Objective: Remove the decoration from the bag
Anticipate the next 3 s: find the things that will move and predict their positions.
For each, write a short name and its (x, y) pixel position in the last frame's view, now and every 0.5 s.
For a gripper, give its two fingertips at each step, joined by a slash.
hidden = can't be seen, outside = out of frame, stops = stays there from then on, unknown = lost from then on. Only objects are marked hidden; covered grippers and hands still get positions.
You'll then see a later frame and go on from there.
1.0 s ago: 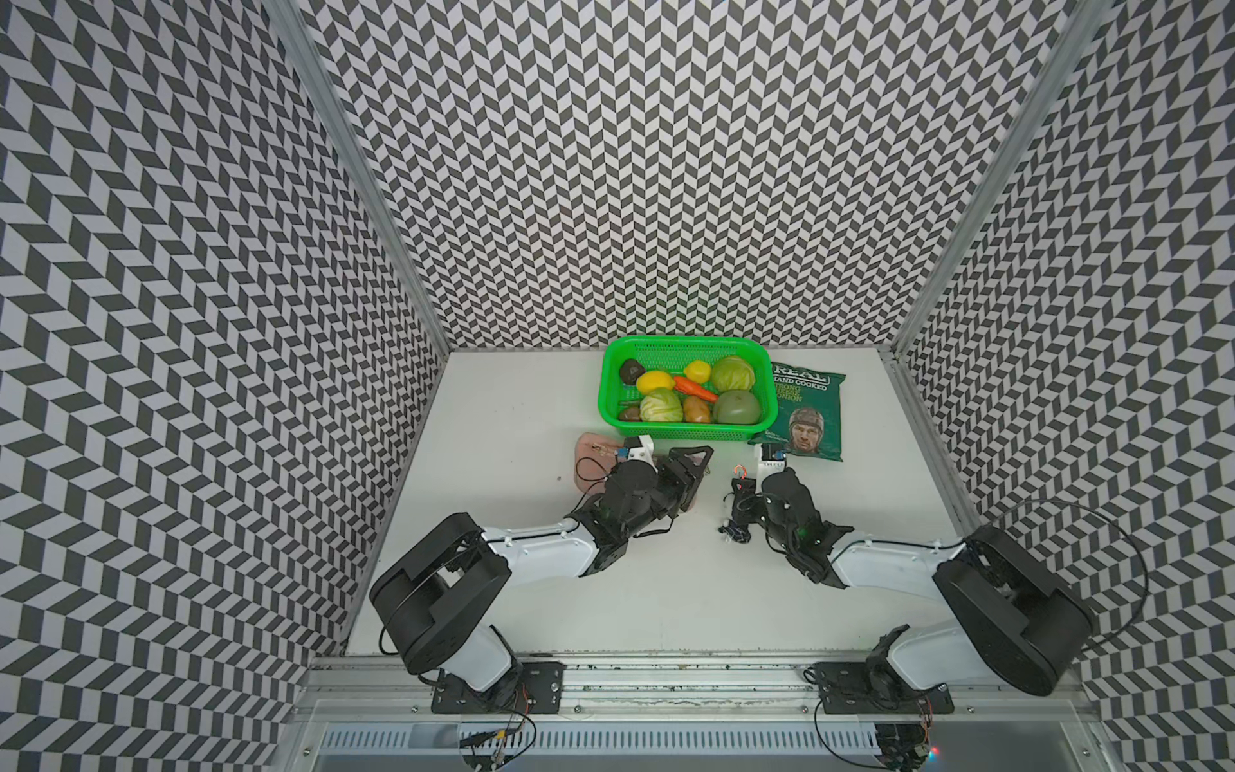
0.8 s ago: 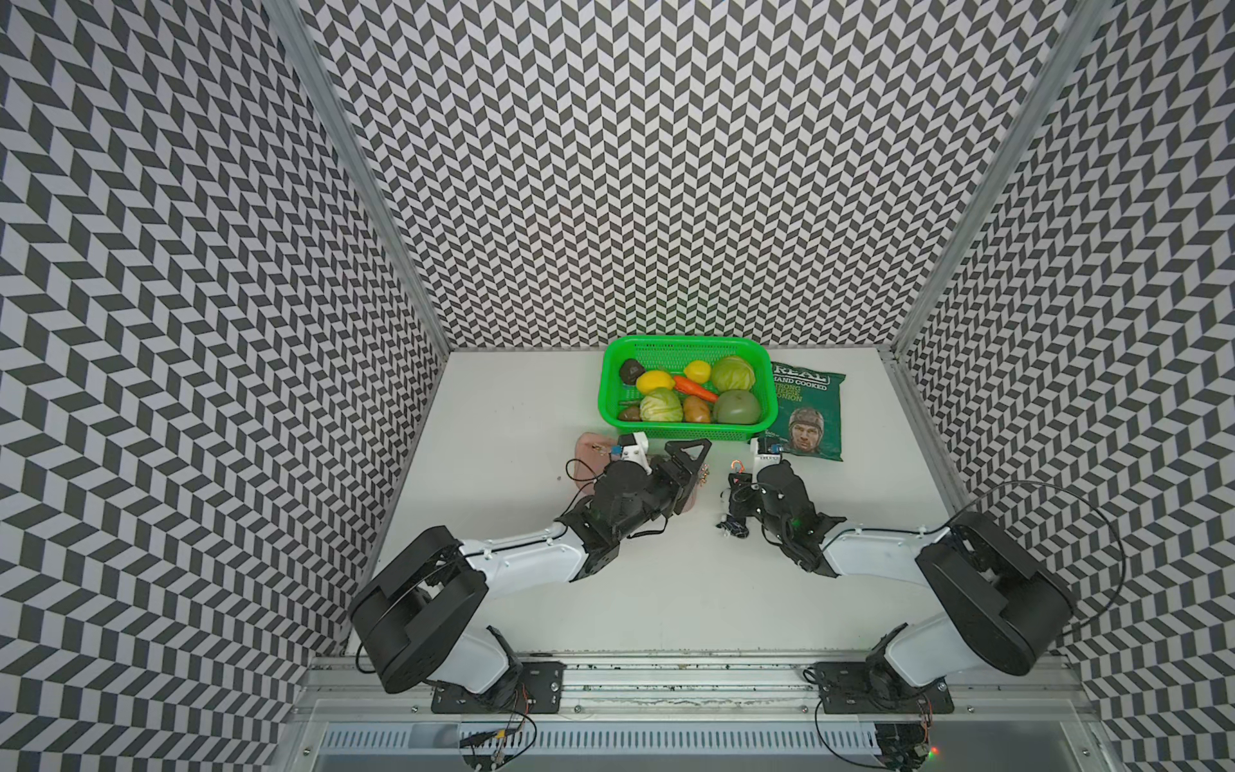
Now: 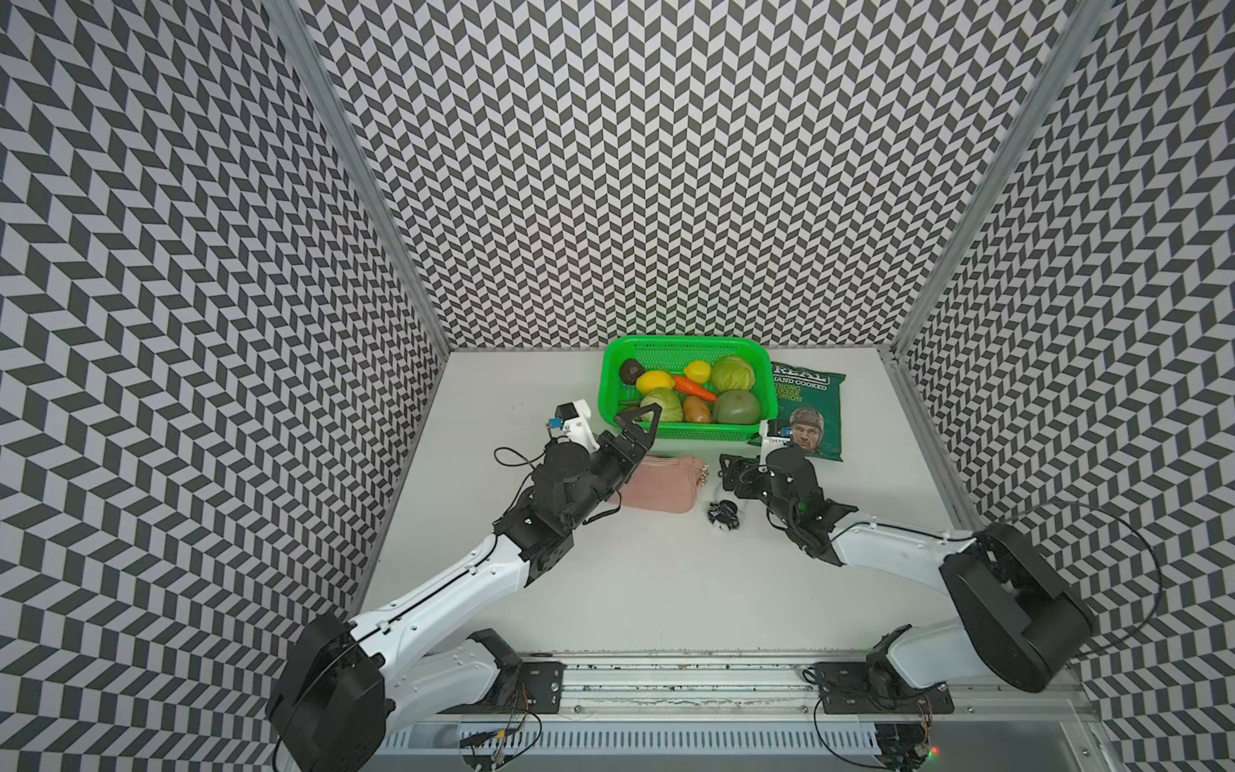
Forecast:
robot's left gripper: (641, 437)/(658, 408) (526, 391)/(567, 362) (487, 423)/(539, 404) (466, 462)/(516, 446) (480, 448)/(529, 441) (499, 444)/(547, 443) (497, 444)/(546, 443)
robot's right gripper: (722, 455)/(757, 458) (791, 407)/(836, 425) (860, 419)/(910, 447) (845, 443)/(897, 464) (831, 437)/(882, 448) stops

